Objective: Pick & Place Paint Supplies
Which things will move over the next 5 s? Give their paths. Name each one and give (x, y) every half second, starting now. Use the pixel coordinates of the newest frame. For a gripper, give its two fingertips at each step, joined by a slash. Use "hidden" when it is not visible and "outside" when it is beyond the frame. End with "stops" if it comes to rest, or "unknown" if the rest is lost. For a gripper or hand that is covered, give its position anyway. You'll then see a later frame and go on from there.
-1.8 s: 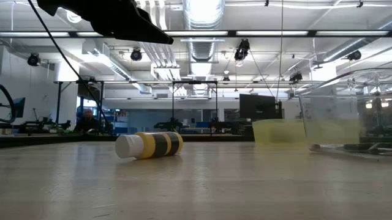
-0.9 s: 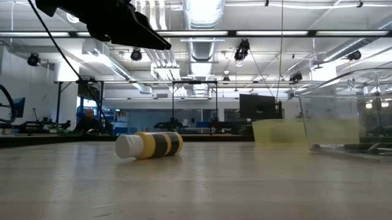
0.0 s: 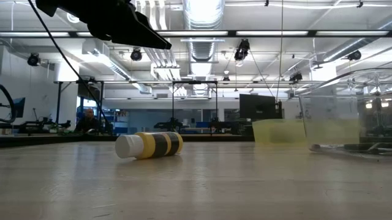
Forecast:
robot's left gripper: (171, 46)/(165, 46) (171, 47)/(165, 47) (171, 47)/(165, 47) (171, 47)/(165, 47) (171, 47)/(165, 47) (171, 47)/(165, 47) (159, 71)/(141, 64) (153, 100)/(137, 93) (172, 105)/(144, 133) (178, 97)/(150, 112) (158, 114)/(164, 98)

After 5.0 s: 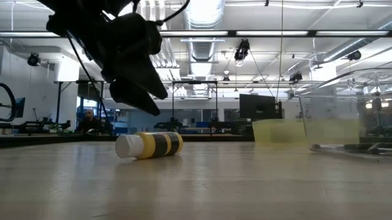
yellow paint bottle with black stripes and white cap: (150, 145) (146, 144) (151, 143) (169, 130) (191, 109) (228, 54) (242, 27) (242, 27) (239, 18) (237, 9) (236, 0)
robot's left gripper: (158, 114)/(164, 98) (147, 156)/(153, 156) (152, 149)/(140, 163) (156, 150)/(145, 156) (195, 118)/(185, 124) (235, 58)/(231, 60) (247, 32)/(246, 32) (247, 32)/(246, 32) (233, 40)/(232, 54) (207, 50)/(205, 74) (222, 46)/(219, 57)
robot's right gripper: outside outside outside outside outside (261, 9)/(255, 14) (264, 12)/(256, 16) (260, 10)/(257, 12) (255, 8)/(254, 9) (259, 4)/(257, 5) outside

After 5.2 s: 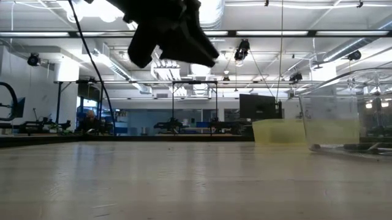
yellow paint bottle with black stripes and white cap: hidden hidden hidden hidden hidden hidden hidden (214, 51) (176, 71) (132, 98) (136, 101)
robot's left gripper: (218, 55)/(214, 64) (222, 22)/(214, 23) outside outside outside outside outside (204, 49)/(196, 48) (164, 24)/(153, 17) (132, 77)/(117, 71) (133, 79)/(117, 70)

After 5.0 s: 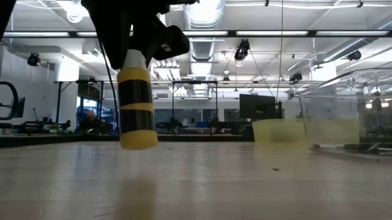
yellow paint bottle with black stripes and white cap: (136, 101) (130, 112) (131, 115) (132, 117) stops
robot's left gripper: (133, 79)/(117, 70) (129, 88)/(114, 82) (131, 97)/(111, 90) (144, 90)/(112, 81) (127, 48)/(103, 38) outside outside outside outside stops
robot's right gripper: outside outside outside outside outside outside (184, 8)/(172, 29) (144, 51)/(135, 64) (140, 78)/(132, 86) (137, 79)/(132, 85) (131, 80)/(128, 83)

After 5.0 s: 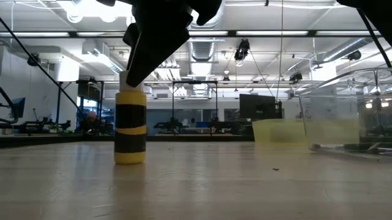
yellow paint bottle with black stripes and white cap: (130, 119) (165, 102) (238, 1) hidden hidden hidden hidden hidden hidden hidden hidden
robot's left gripper: outside outside outside outside (131, 0)/outside (130, 4)/outside stops
robot's right gripper: (131, 80)/(128, 83) (161, 65)/(155, 69) outside outside outside outside outside outside outside outside outside

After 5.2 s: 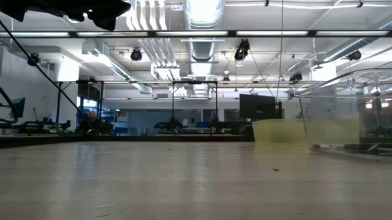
robot's left gripper: (130, 6)/outside (134, 16)/(126, 10) (142, 43)/(135, 37) (112, 56)/(102, 50) (98, 68)/(86, 63) (97, 71)/(85, 64) (97, 72)/(85, 64) (97, 73)/(85, 65) (97, 76)/(85, 69) stops
robot's right gripper: outside outside outside outside outside outside outside outside (346, 7)/(313, 22) (355, 25)/(324, 35) (356, 52)/(327, 58)

